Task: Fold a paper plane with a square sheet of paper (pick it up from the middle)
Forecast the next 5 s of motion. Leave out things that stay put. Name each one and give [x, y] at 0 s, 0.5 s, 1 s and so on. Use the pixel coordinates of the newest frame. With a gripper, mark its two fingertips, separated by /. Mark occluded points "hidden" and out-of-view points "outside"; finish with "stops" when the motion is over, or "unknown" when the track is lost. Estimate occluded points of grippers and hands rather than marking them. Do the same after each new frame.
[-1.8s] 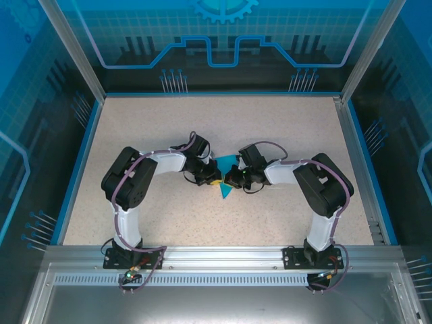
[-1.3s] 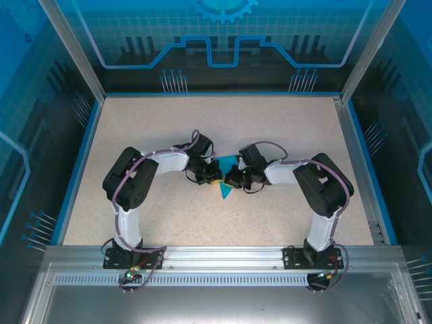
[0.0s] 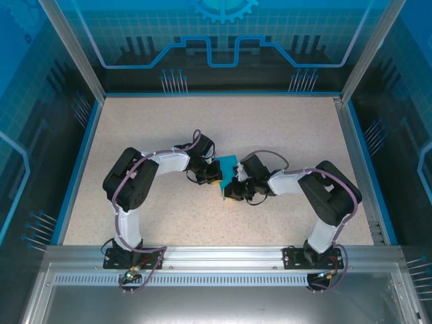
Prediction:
robot's left gripper: [220, 181]/[220, 181] [220, 181]/[220, 181] [220, 181]/[220, 181] [220, 181]/[220, 181] [220, 181]/[220, 181] [220, 181]/[220, 181] [220, 181]/[220, 181] [220, 181]/[220, 181] [220, 181]/[220, 181] [218, 180]/[220, 180] [226, 192]/[227, 192]
robot's right gripper: [224, 196]/[224, 196] [224, 198]/[224, 198] [224, 198]/[225, 198] [227, 186]/[227, 186] [231, 182]/[231, 182] [233, 181]/[233, 181] [237, 175]/[237, 175] [243, 167]/[243, 167] [231, 181]/[231, 181] stops

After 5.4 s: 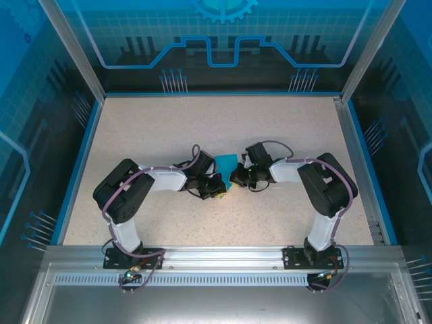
robot's left gripper: [225, 193]/[225, 193] [225, 193]/[225, 193] [223, 194]/[224, 194] [221, 198]/[222, 198] [216, 202]/[216, 202] [222, 193]/[222, 193] stops

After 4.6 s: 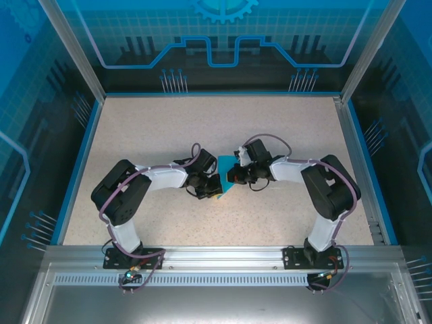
folded teal paper: [228, 172] [228, 172] [229, 172] [229, 172] [228, 173] [228, 173] [231, 168] [233, 163] [232, 168] [233, 171] [233, 172]
robot's left gripper: [219, 194]/[219, 194] [219, 194]/[219, 194] [222, 185]/[223, 185] [221, 179]/[221, 179] [218, 179]/[218, 179] [217, 180]/[218, 180] [215, 177]/[217, 177] [200, 158]/[216, 156] [204, 172]/[220, 176] [218, 175]/[227, 183] [223, 175]/[227, 179]
robot's right gripper: [227, 179]/[227, 179] [240, 175]/[240, 175] [243, 167]/[249, 169] [236, 178]/[245, 183] [234, 178]/[240, 182] [231, 175]/[235, 178] [232, 178]/[232, 178] [236, 163]/[236, 163] [231, 170]/[231, 170] [232, 170]/[232, 170] [231, 173]/[231, 173]

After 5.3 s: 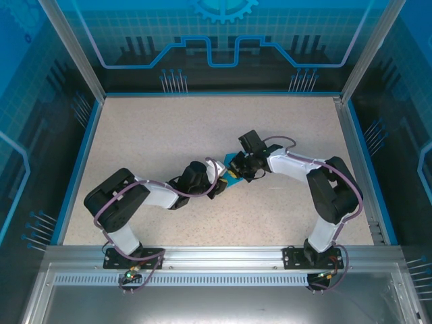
robot's left gripper: [221, 177]/[226, 182] [222, 180]/[224, 181] [222, 180]/[224, 182] [222, 180]/[224, 183] [223, 179]/[226, 182] [227, 183]/[228, 184] [231, 184]/[232, 185] [229, 186]/[231, 186] [228, 186]/[229, 186] [228, 187]/[230, 187] [222, 185]/[228, 184]
robot's right gripper: [230, 173]/[231, 173] [229, 165]/[239, 175] [228, 160]/[236, 168] [232, 168]/[234, 170] [232, 169]/[234, 171] [231, 162]/[243, 172] [237, 170]/[248, 176] [236, 174]/[245, 179] [233, 175]/[241, 179] stops

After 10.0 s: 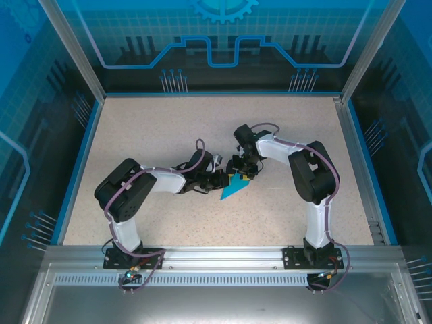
robot's right gripper: [231, 178]/[242, 181] [231, 178]/[242, 181] [230, 176]/[241, 179] [234, 174]/[238, 175] [231, 179]/[232, 180] [235, 175]/[236, 176] [235, 167]/[236, 168] [231, 179]/[231, 179] [232, 178]/[232, 178] [232, 177]/[232, 177] [244, 159]/[245, 159]

